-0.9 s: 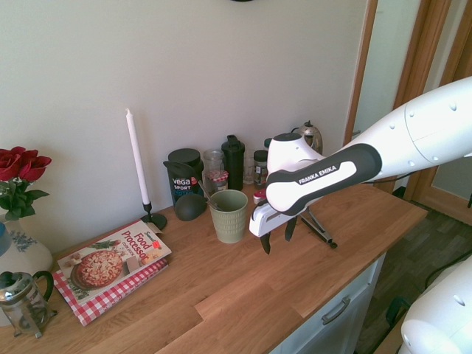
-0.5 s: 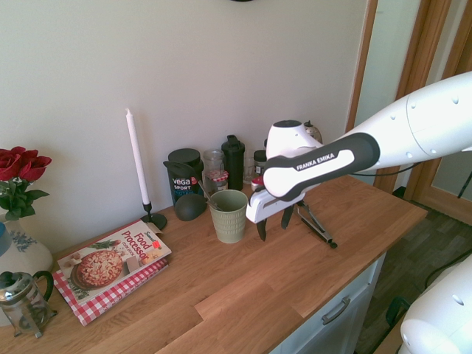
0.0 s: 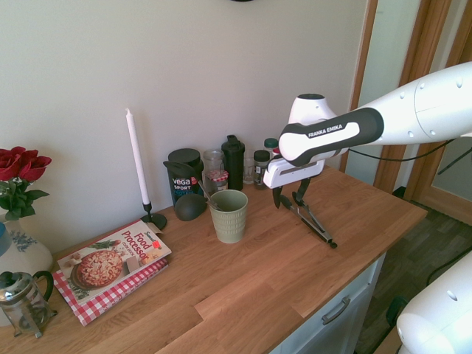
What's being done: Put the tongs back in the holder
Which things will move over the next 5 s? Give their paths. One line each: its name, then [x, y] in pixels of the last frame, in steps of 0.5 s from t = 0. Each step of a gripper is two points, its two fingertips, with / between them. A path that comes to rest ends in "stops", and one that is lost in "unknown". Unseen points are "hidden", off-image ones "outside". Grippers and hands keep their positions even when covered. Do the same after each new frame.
metal tongs with black tips: [307, 218] [307, 218] [307, 218] [307, 218] [307, 218] [306, 216] [294, 198] [275, 181] [254, 169] [232, 157] [232, 187]
robot gripper: [278, 208]/[298, 201] [284, 213]/[303, 205] [281, 214]/[300, 207] [285, 214]/[299, 209] [290, 213]/[298, 210] [292, 210]/[296, 208] [284, 187]/[288, 186] [268, 170]/[273, 169] [248, 161]/[254, 159] [229, 152]/[234, 150] [228, 177]/[233, 174]

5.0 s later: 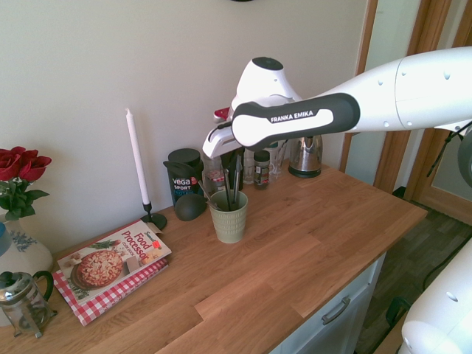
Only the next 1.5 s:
metal tongs with black tips: [232, 187] [235, 195] [224, 189] [215, 189]
robot gripper: [228, 177]/[233, 174] [230, 185]/[237, 181] [226, 164]/[238, 159] [281, 166]/[296, 162]

